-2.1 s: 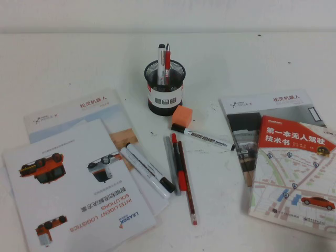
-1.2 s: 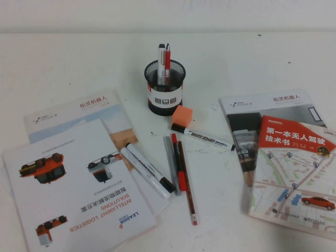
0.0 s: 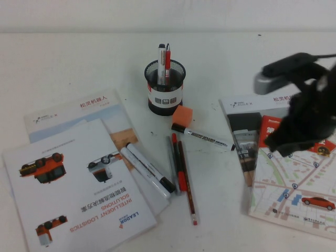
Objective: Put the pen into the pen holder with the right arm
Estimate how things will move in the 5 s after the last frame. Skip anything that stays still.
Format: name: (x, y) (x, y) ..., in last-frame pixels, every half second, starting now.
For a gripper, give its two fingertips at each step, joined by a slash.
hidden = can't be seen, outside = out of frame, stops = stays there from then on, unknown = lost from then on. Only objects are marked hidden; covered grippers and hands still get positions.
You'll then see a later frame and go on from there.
black-capped whiteboard marker: (203, 137) (203, 137) (203, 136) (201, 134) (193, 127) (199, 82) (229, 69) (190, 72) (135, 80) (82, 87) (45, 93)
orange cube: (182, 116) (183, 116) (183, 115) (187, 112) (204, 100) hidden (207, 98) (207, 98) (207, 98) (207, 98) hidden
robot's right gripper: (284, 151)/(284, 151) (196, 139)/(196, 139) (193, 137)/(206, 123) (203, 138)/(206, 134) (203, 138)/(207, 135) (180, 98)/(184, 92) (224, 66)/(230, 61) (235, 94)/(240, 88) (95, 138)/(101, 132) (88, 88)/(95, 86) (46, 105)/(53, 100)

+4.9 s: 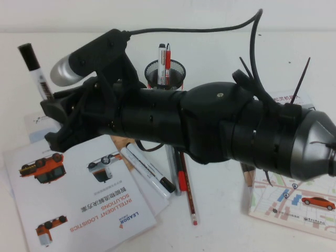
black-capped whiteboard marker: (46, 92) (41, 94) (85, 66) (149, 39) (170, 39) (171, 53) (172, 73) stops
robot's right gripper: (48, 105)/(55, 100) (44, 106)/(51, 100) (69, 86)/(77, 83) (170, 20)/(177, 18) (164, 49)/(169, 48) (169, 53)/(183, 50) (192, 49)/(193, 49) (237, 73)/(237, 73) (301, 129)/(301, 129) outside outside

